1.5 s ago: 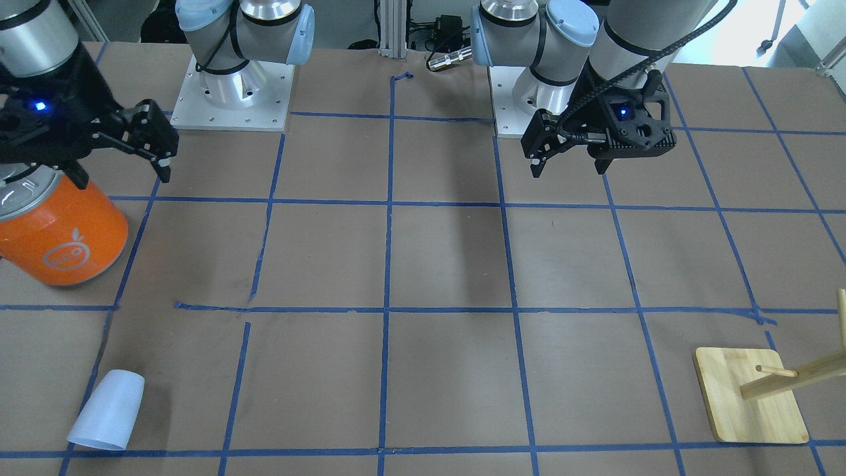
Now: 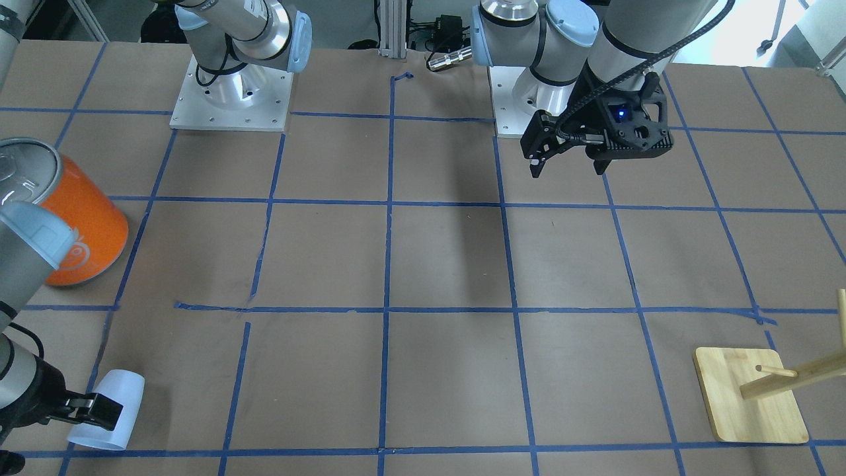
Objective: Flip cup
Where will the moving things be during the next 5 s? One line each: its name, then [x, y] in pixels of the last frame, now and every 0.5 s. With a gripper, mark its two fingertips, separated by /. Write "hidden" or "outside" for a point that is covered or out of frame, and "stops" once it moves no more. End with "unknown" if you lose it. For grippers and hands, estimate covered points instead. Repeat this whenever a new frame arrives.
pale blue cup: [108, 411] [111, 409] [121, 405] [221, 380] [321, 355] [375, 334] [400, 316] [411, 311] [415, 311] [420, 312] [424, 312]
robot's left gripper: [594, 171]/[536, 174] [601, 171]/[542, 175] [638, 173]/[579, 183] [672, 165]/[614, 178] [685, 165]/[626, 175] [685, 164]/[626, 173] [686, 163]/[626, 173] [687, 162]/[627, 172] [688, 164]/[629, 174] [683, 165]/[625, 175] [653, 201]/[599, 208]
robot's right gripper: [114, 427]/[55, 422] [126, 441]/[69, 436] [130, 438]/[80, 434] [174, 413]/[119, 425] [338, 364]/[295, 395] [425, 309]/[406, 346] [435, 294]/[433, 332] [439, 291]/[441, 328] [441, 287]/[443, 331] [426, 264]/[415, 313] [316, 188]/[274, 238]

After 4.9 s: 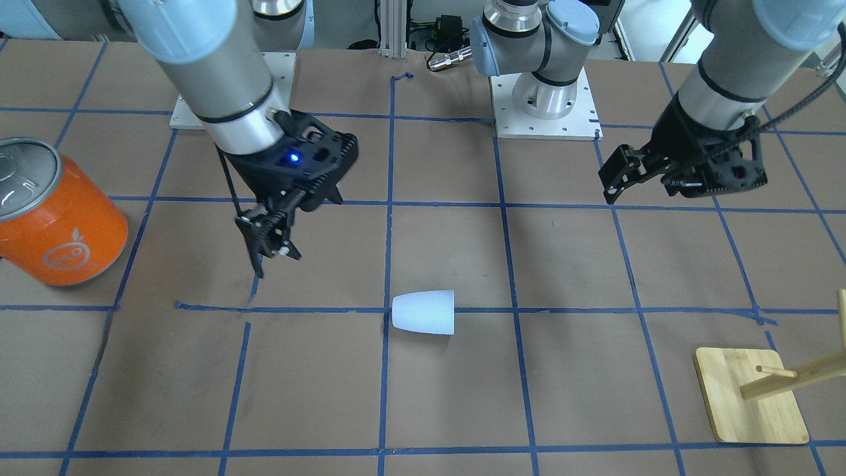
pale blue cup: [424, 312] [424, 312] [424, 312] [424, 312] [424, 312] [424, 314] [445, 322] [471, 331] [520, 352] [573, 376] [595, 385]
robot's left gripper: [662, 193]/[606, 201] [573, 265]/[527, 266] [506, 293]/[462, 292] [473, 297]/[432, 295] [453, 299]/[413, 297] [436, 303]/[412, 302] [431, 318]/[425, 319] [453, 329]/[451, 330] [516, 354]/[513, 355] [565, 386]/[562, 386] [586, 397]/[583, 397]
robot's right gripper: [331, 200]/[293, 250] [241, 143]/[186, 184] [222, 133]/[151, 148] [216, 149]/[145, 154] stops

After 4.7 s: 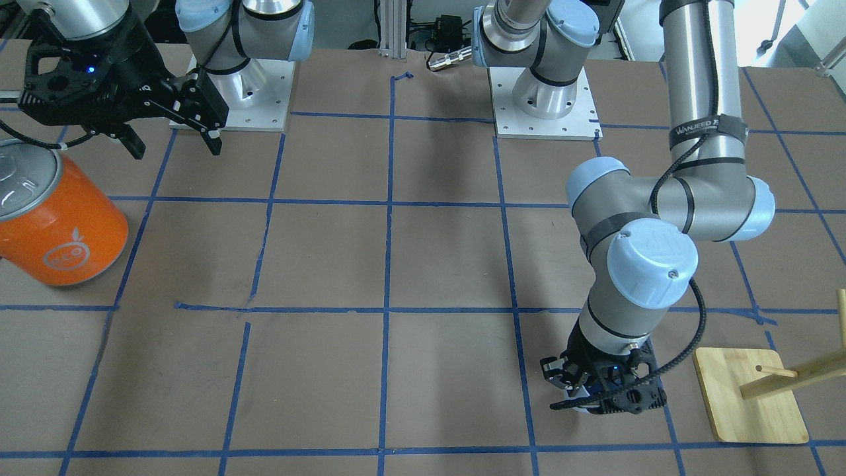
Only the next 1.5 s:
pale blue cup: [591, 383] [597, 386] [602, 389] [608, 391]
robot's left gripper: [578, 392]/[574, 393] [587, 398]/[584, 398] [604, 382]/[580, 385] [637, 314]/[578, 322]

